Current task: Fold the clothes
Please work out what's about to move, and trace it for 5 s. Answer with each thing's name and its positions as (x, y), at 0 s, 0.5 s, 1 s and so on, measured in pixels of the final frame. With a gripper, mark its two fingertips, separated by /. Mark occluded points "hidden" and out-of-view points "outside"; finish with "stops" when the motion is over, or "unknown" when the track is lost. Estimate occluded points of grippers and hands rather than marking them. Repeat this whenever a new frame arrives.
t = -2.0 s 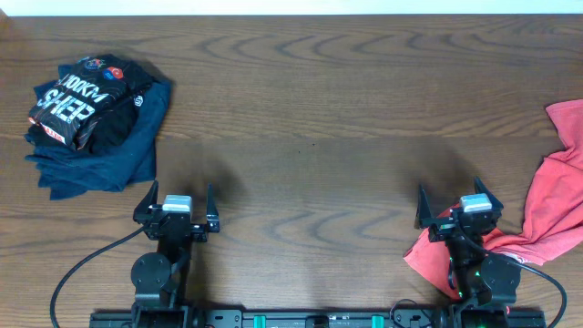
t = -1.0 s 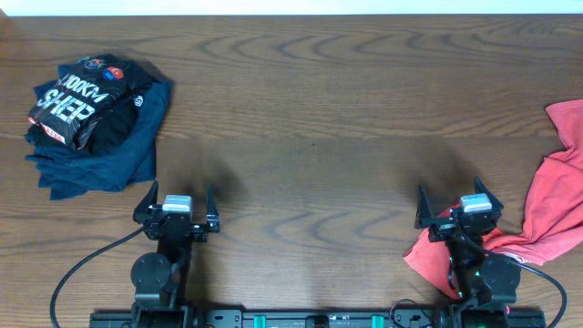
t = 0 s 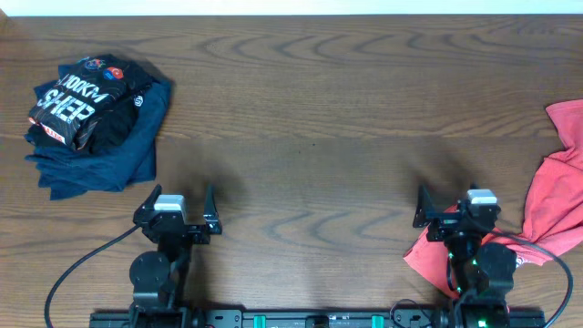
red T-shirt: (527, 220) (527, 220) (527, 220) (527, 220) (527, 220) (491, 162) (466, 121) (457, 109) (454, 112) (432, 133) (401, 168)
robot's left gripper: (164, 187)/(212, 188) (174, 188)/(219, 186) (182, 193)/(225, 187) (183, 193)/(226, 188) (183, 193)/(226, 188) (183, 192)/(226, 187) (183, 189)/(225, 184) (182, 180)/(225, 175) (182, 179)/(225, 174) (182, 179)/(225, 174) (193, 179)/(234, 174)
robot's right gripper: (422, 187)/(469, 186) (439, 178)/(487, 189) (443, 192)/(488, 208) (445, 207)/(475, 218) (458, 201)/(458, 201) (437, 166)/(437, 166) (349, 57)/(379, 52) (406, 111)/(440, 112) (405, 151)/(431, 147) (365, 158)/(365, 158) (372, 157)/(385, 153)

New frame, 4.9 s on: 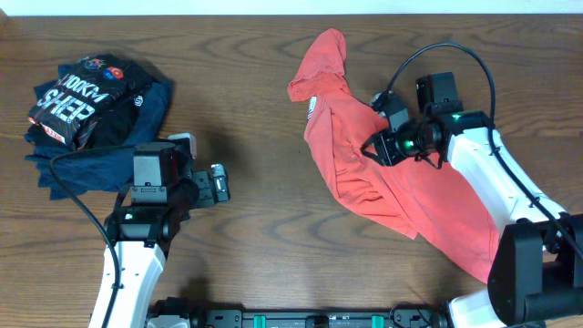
red T-shirt: (401, 168) (401, 168) (401, 168) (402, 165) (403, 164) (397, 162) (382, 156) (367, 149) (370, 146) (387, 137) (397, 131)
robot's left gripper: (186, 179)/(228, 173) (222, 184)/(258, 178) (278, 186)/(311, 182) (318, 194)/(348, 192) (344, 186)/(354, 186) (310, 186)/(311, 186) (264, 163)/(275, 160) (253, 187)/(278, 180) (256, 189)/(283, 181) (261, 193)/(287, 186) (295, 191)/(321, 188)
robot's right gripper: (364, 151)/(375, 146) (376, 186)/(400, 179) (377, 192)/(397, 186) (394, 179)/(394, 179) (395, 178)/(395, 178) (411, 160)/(411, 160) (458, 124)/(469, 126) (391, 194)/(412, 193) (422, 203)/(422, 203) (496, 109)/(518, 116) (459, 147)/(489, 154)

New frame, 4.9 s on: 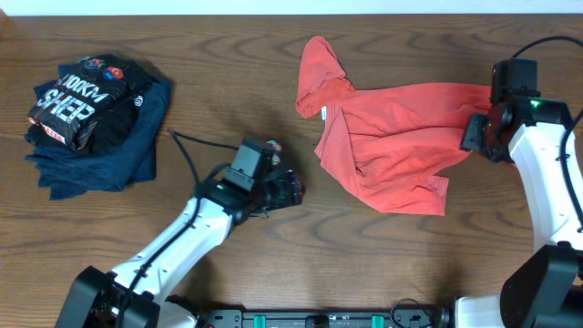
red T-shirt: (397, 131) (397, 131) (401, 129) (410, 125) (417, 122) (415, 125) (419, 124) (421, 122) stops
robot's left gripper: (283, 193)/(308, 188) (334, 192)/(358, 191) (346, 169)/(347, 169) (329, 138)/(330, 138) (330, 139)/(330, 138) (327, 139)/(332, 138) (297, 169)/(332, 163) (293, 174)/(328, 167) (285, 164)/(320, 157) (313, 179)/(341, 180) (310, 163)/(339, 179)
robot's right gripper: (468, 142)/(498, 150) (446, 151)/(477, 157) (429, 155)/(458, 160) (364, 194)/(389, 185) (361, 199)/(381, 190) (363, 218)/(363, 218) (373, 151)/(373, 151) (374, 155)/(374, 155) (343, 125)/(343, 125) (341, 117)/(341, 117) (345, 119)/(345, 119)

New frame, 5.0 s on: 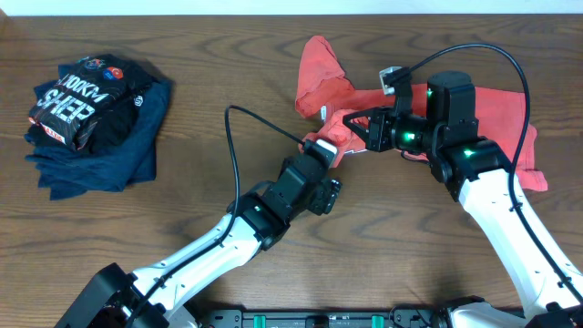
red T-shirt: (423, 118) (423, 118) (421, 121) (414, 129) (387, 143) (375, 149) (375, 149) (369, 142) (363, 131) stops
robot's left gripper: (310, 163)/(339, 179) (314, 149)/(343, 165) (327, 153)/(328, 153) (300, 177)/(301, 178) (240, 171)/(241, 171) (231, 172)/(232, 173) stops
robot's right gripper: (345, 119)/(345, 119) (345, 120)/(345, 120) (344, 121)/(344, 121) (394, 151)/(411, 157) (457, 168)/(498, 194) (460, 175)/(497, 201) (463, 177)/(474, 184) (498, 88)/(512, 96) (474, 127)/(507, 146) (472, 132)/(491, 144) (469, 125)/(485, 135)

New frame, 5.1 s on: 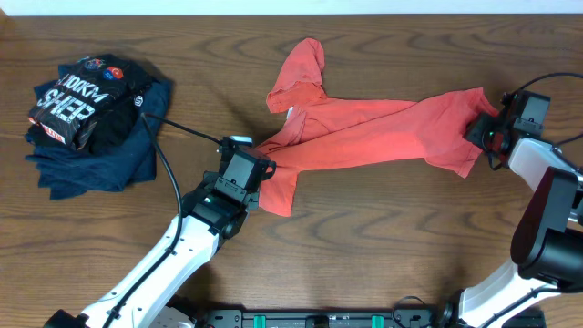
red T-shirt: (363, 131) (363, 131) (363, 131) (363, 131) (363, 131) (363, 131) (362, 132) (362, 134) (364, 142) (351, 164) (371, 150)
robot's left gripper: (232, 176)/(233, 176) (232, 176)/(233, 176) (232, 176)/(233, 176) (232, 176)/(233, 176) (232, 175)/(233, 175) (232, 175)/(233, 175) (232, 175)/(233, 175) (238, 176)/(239, 176) (184, 126)/(185, 125) (122, 107)/(123, 107) (202, 48)/(203, 48)
robot's right gripper: (469, 126)/(485, 136) (476, 132)/(480, 135) (502, 132)/(507, 135) (489, 133)/(499, 140) (483, 127)/(492, 134) (477, 127)/(481, 130) (480, 129)/(484, 131) (478, 146)/(478, 146) (564, 100)/(564, 100) outside (581, 41)/(581, 41)

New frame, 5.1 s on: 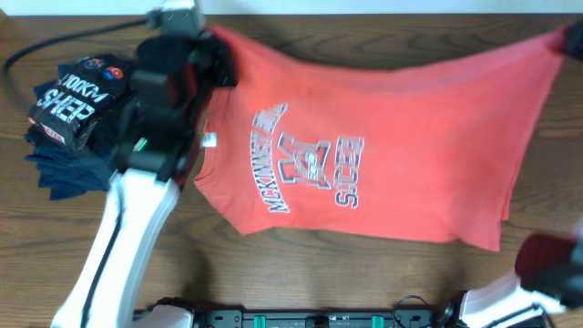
red T-shirt: (375, 148) (359, 54) (360, 62) (363, 113) (359, 134) (356, 139) (355, 135) (353, 131) stops
robot's left gripper: (216, 26)/(217, 25) outside (236, 103)/(237, 102) (245, 229)/(246, 229) (238, 235)/(239, 235) (229, 217)/(230, 217) (229, 172)/(230, 172) (236, 170)/(237, 170) (234, 172)/(235, 172) (233, 173)/(234, 172) (224, 172)/(242, 165)
robot's right gripper: (569, 25)/(569, 25) outside (575, 82)/(575, 82) (538, 169)/(538, 169) (546, 174)/(546, 174) (556, 165)/(556, 165) (519, 134)/(519, 134) (507, 127)/(507, 127) (500, 113)/(500, 113) (493, 99)/(499, 102) (480, 126)/(492, 130)

